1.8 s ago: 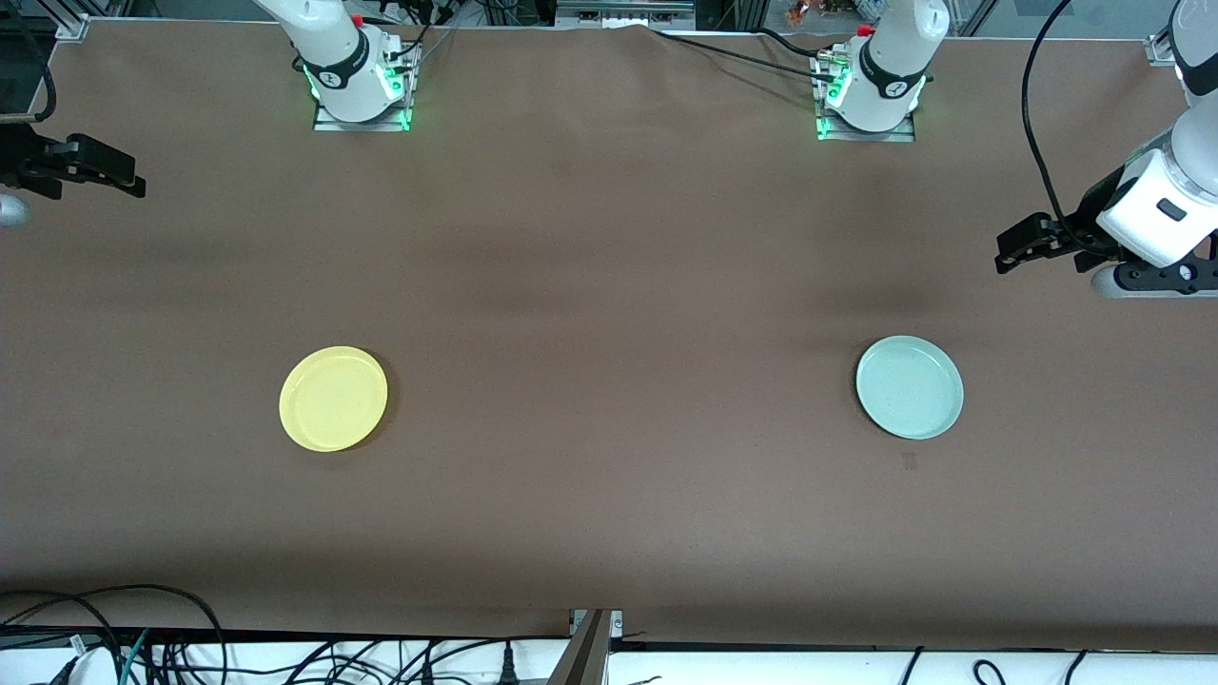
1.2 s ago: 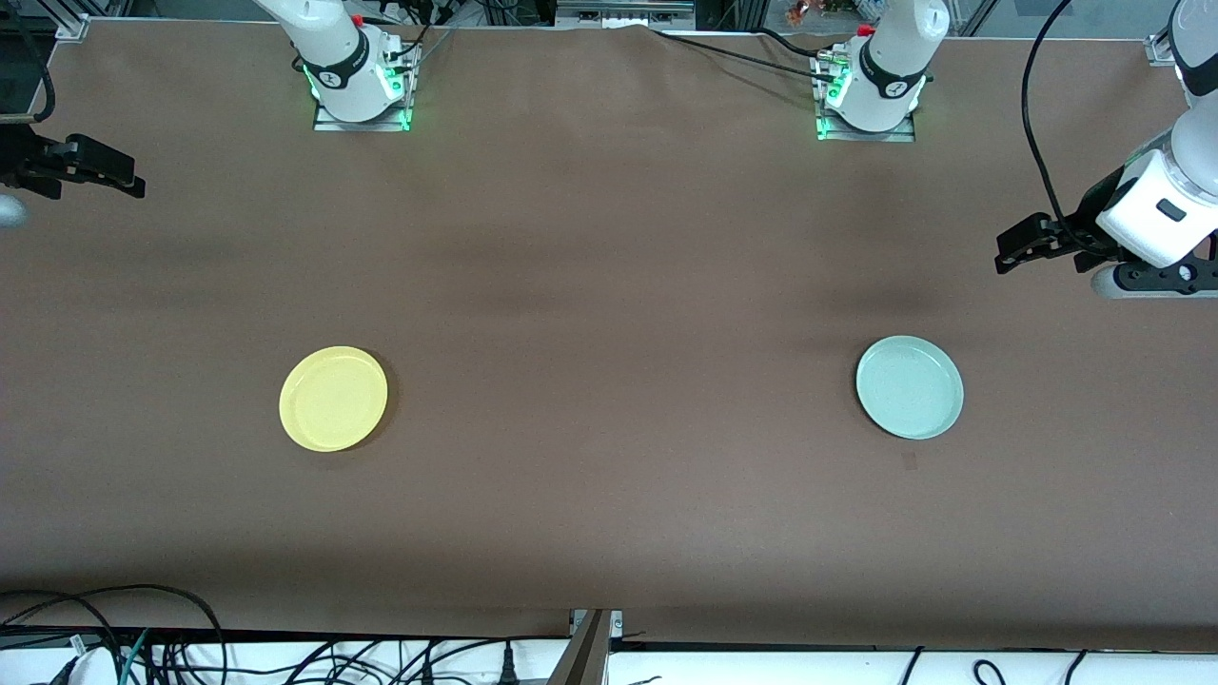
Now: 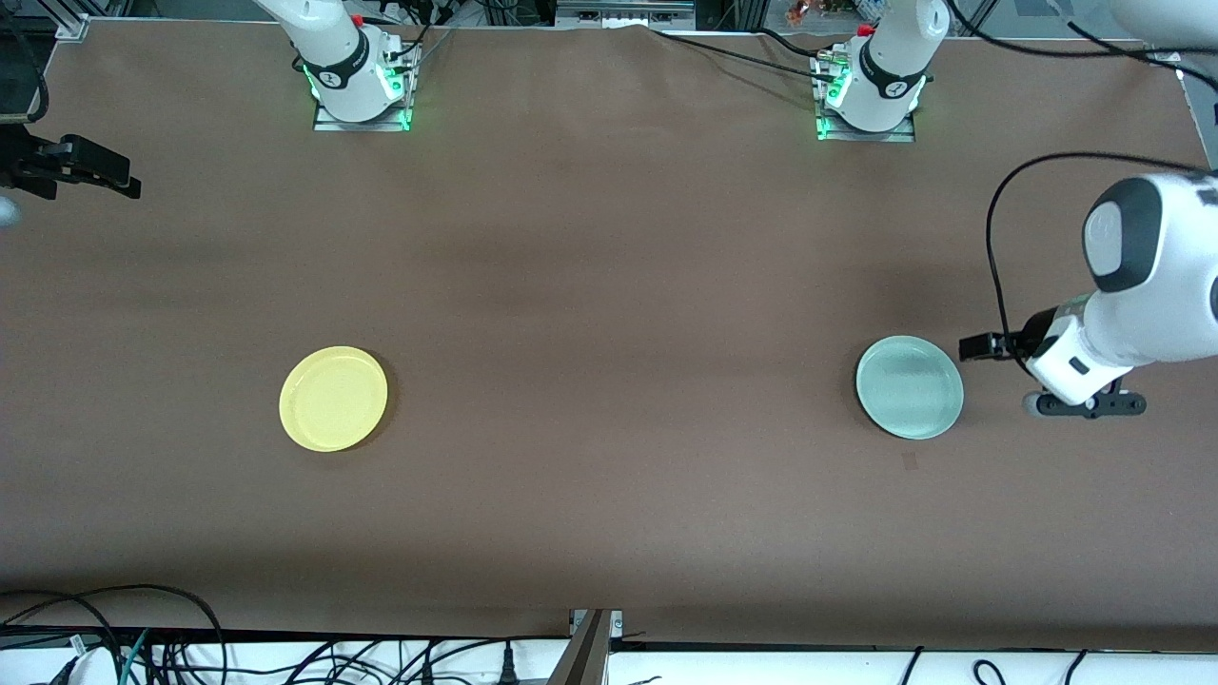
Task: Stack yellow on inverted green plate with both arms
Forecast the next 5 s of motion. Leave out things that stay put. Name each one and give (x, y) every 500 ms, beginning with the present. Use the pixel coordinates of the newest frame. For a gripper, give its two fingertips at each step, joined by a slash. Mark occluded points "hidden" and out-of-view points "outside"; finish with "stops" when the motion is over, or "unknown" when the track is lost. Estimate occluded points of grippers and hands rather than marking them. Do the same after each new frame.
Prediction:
green plate: (910, 386) (910, 386) (910, 386) (910, 386) (905, 384) (897, 378) (868, 364) (814, 349) (778, 345) (752, 346) (750, 357)
robot's left gripper: (962, 356)/(1022, 356) (951, 398)/(1005, 403) (931, 392)/(981, 408) (944, 391)/(974, 403) (956, 398)/(958, 399) (954, 396)/(955, 397) (927, 388)/(929, 389) (858, 358)/(860, 359) (805, 336)/(807, 337) (775, 330)/(776, 330) (771, 343)/(772, 343)
robot's right gripper: (56, 190)/(133, 190) (55, 190)/(133, 190) (55, 190)/(133, 190) (55, 190)/(133, 190) (52, 190)/(129, 190) (51, 189)/(128, 190) (53, 198)/(130, 199) (96, 251)/(163, 255) (174, 326)/(229, 331) (221, 355)/(268, 361) (243, 362)/(286, 368)

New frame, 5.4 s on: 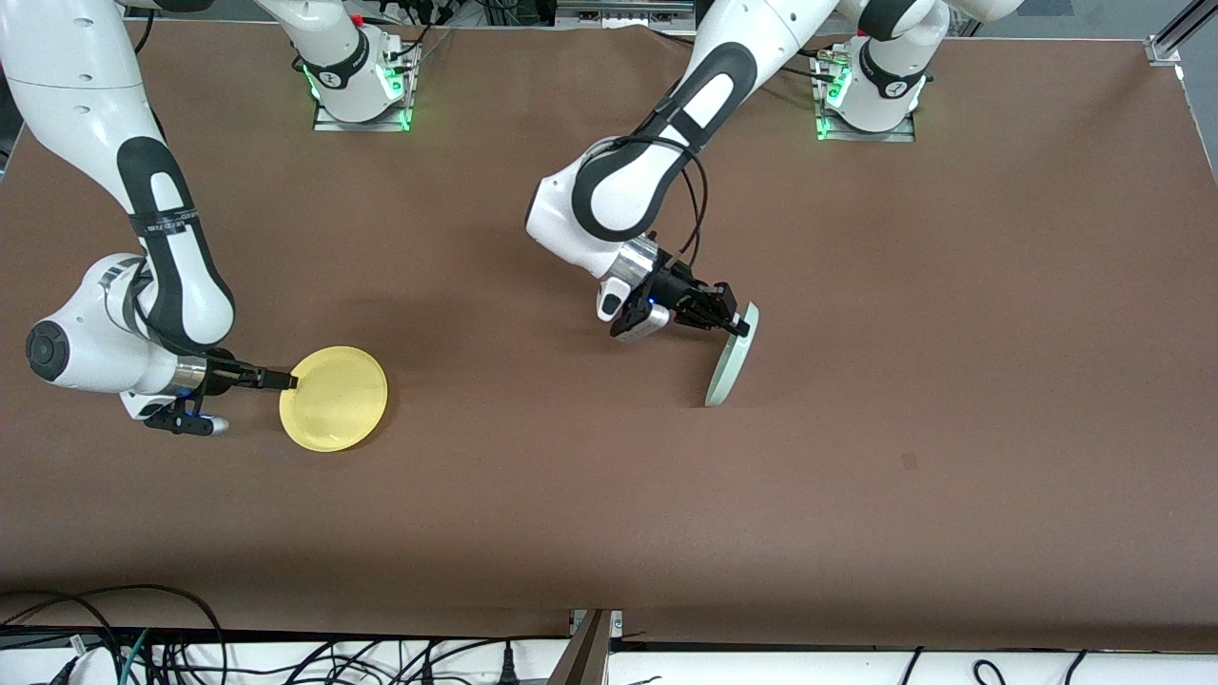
green plate: (733, 354) (723, 352) (707, 363) (681, 358) (679, 363) stops
yellow plate: (333, 398) (333, 398) (333, 398) (334, 399) (370, 393) (405, 387) (449, 381) (540, 370) (631, 360) (664, 355) (672, 358)
robot's left gripper: (747, 331)/(748, 331) (729, 324)/(730, 323) (701, 334)/(709, 331) (634, 337)/(674, 329) (595, 349)/(649, 340) (707, 401)/(770, 391) (857, 370)/(930, 372) (996, 303)/(1076, 306) (1024, 271)/(1103, 271) stops
robot's right gripper: (249, 376)/(291, 382) (265, 386)/(299, 391) (280, 389)/(291, 390) (283, 391)/(284, 391) (269, 383)/(270, 383) (300, 377)/(301, 377) (403, 380)/(404, 380) (539, 368)/(541, 369) (594, 346)/(595, 346) (619, 336)/(620, 336) (624, 342)/(625, 342)

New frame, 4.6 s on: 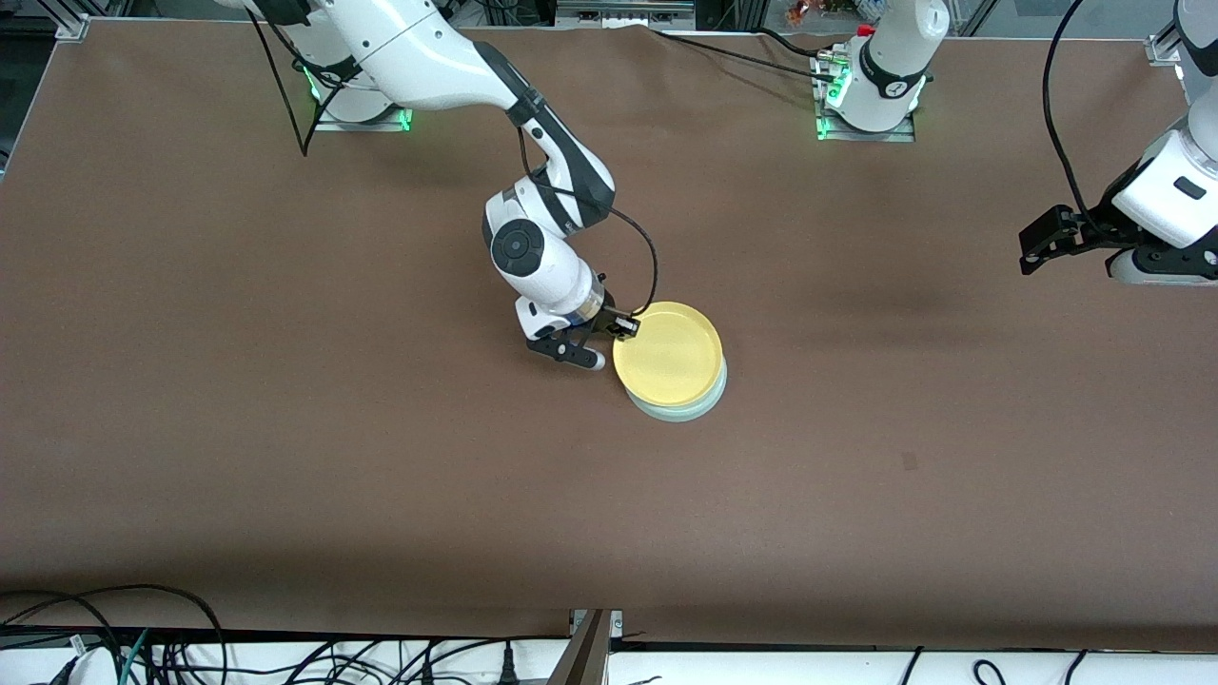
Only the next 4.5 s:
robot's right gripper: (620, 337)/(621, 337) (626, 342)/(627, 343) (630, 343)/(631, 343) (623, 346)/(642, 351) (565, 360)/(613, 371) (438, 366)/(494, 368) (248, 326)/(310, 323) (97, 245)/(173, 245) (1, 177)/(88, 182) (24, 165)/(108, 169)

